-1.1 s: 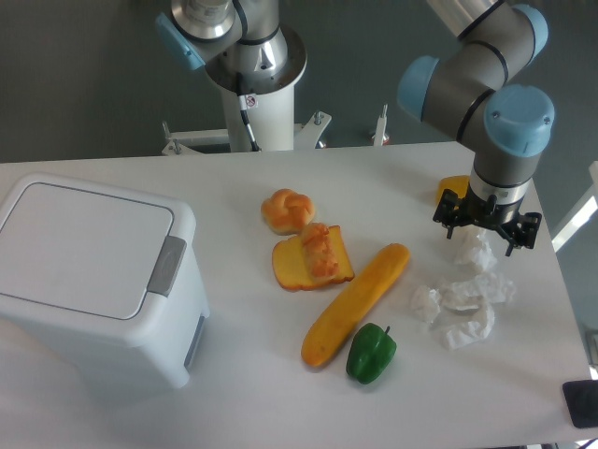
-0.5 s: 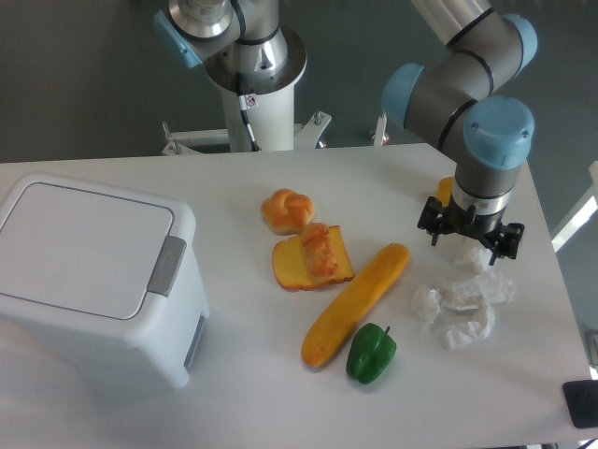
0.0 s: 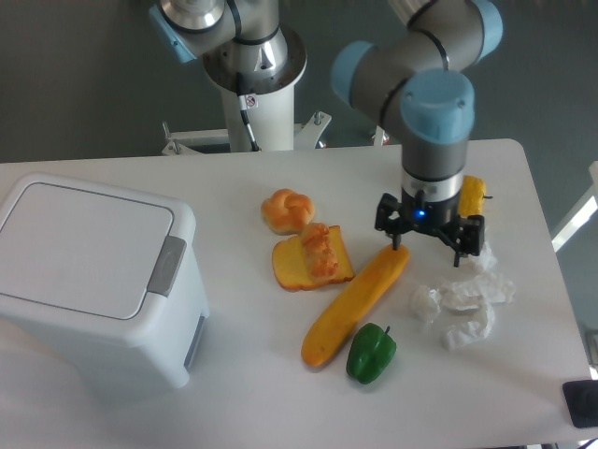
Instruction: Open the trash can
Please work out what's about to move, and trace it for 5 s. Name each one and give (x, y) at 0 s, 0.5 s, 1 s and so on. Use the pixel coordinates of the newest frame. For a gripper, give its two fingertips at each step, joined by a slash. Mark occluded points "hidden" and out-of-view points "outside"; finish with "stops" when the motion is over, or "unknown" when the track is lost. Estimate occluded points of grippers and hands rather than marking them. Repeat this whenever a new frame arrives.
white trash can lid: (82, 250) (82, 250) (82, 250) (82, 250) (82, 250) (82, 250) (82, 250) (81, 249) (80, 248) (79, 248) (51, 226)
gripper: (458, 259)/(403, 243) (387, 262)/(323, 250) (354, 249)/(288, 242) (346, 238)/(277, 240) (332, 245)/(262, 248) (300, 267)/(228, 271) (259, 275)/(187, 277) (248, 274)/(178, 275) (244, 273)/(173, 273) stops

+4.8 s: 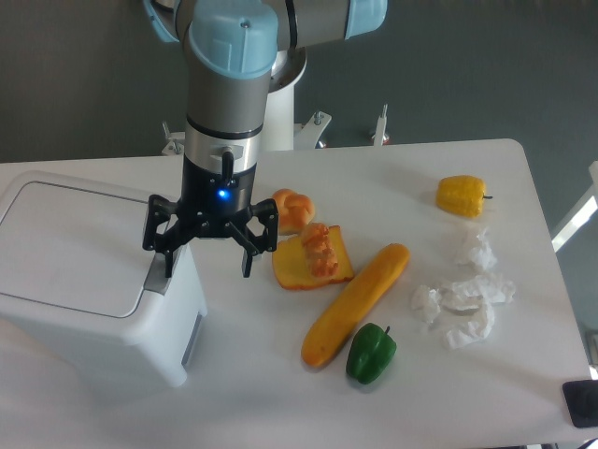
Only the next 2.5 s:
white trash can lid: (79, 248) (17, 199) (7, 201) (7, 205) (7, 209) (7, 211)
gripper: (242, 273)/(171, 272) (244, 275)/(173, 275) (244, 273)/(173, 273) (332, 262)/(263, 266) (417, 265)/(352, 267) (487, 277)/(431, 259)

